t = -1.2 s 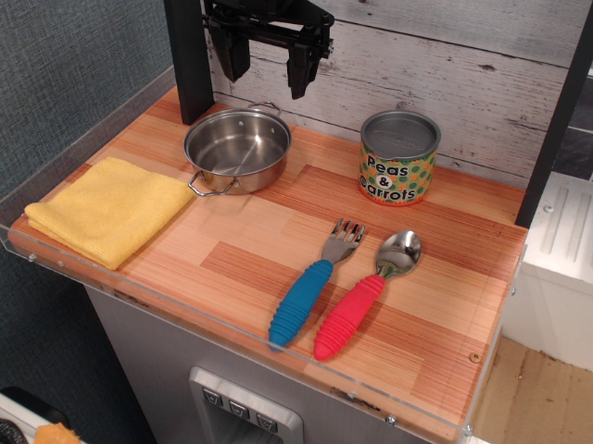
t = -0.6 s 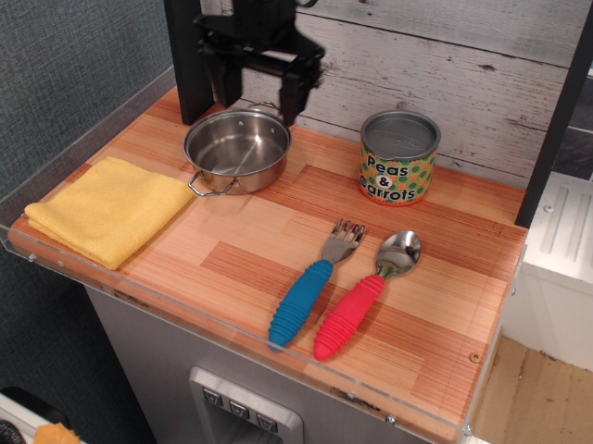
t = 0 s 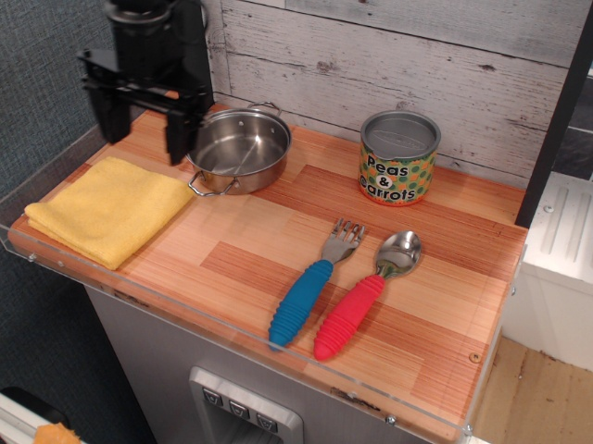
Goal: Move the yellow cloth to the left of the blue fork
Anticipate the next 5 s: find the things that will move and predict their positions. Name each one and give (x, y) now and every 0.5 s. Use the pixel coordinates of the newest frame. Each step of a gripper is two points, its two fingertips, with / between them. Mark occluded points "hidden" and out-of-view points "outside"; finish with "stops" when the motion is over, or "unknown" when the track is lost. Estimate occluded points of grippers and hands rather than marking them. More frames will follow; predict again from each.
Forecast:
yellow cloth: (109, 210) (109, 210) (109, 210) (111, 212) (115, 214) (144, 226) (181, 242) (204, 252) (221, 254) (227, 253) (227, 253)
black robot gripper: (114, 142)/(175, 165) (88, 170)/(120, 182) (85, 196)/(97, 201) (102, 212)/(112, 216) (108, 219)/(119, 224) (137, 230)/(148, 234) (174, 244)/(185, 249) (197, 254)/(209, 258) (215, 253)/(227, 258) (221, 251)/(237, 256) (214, 242)/(251, 251)

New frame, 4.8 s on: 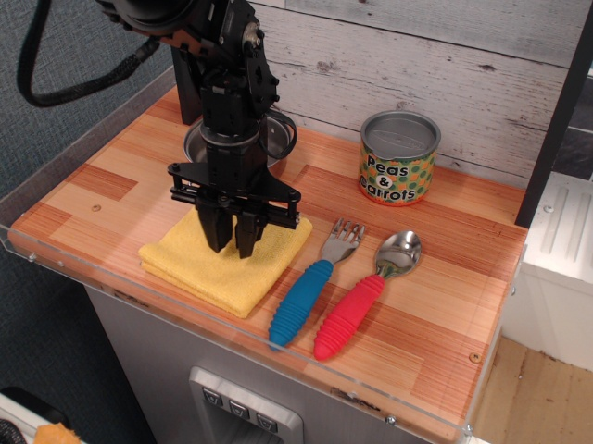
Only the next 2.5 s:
black robot gripper: (217, 252)/(245, 258) (210, 227)/(261, 241) (231, 204)/(296, 225) (291, 191)/(356, 219) (340, 212)/(409, 247) (383, 231)/(455, 276)

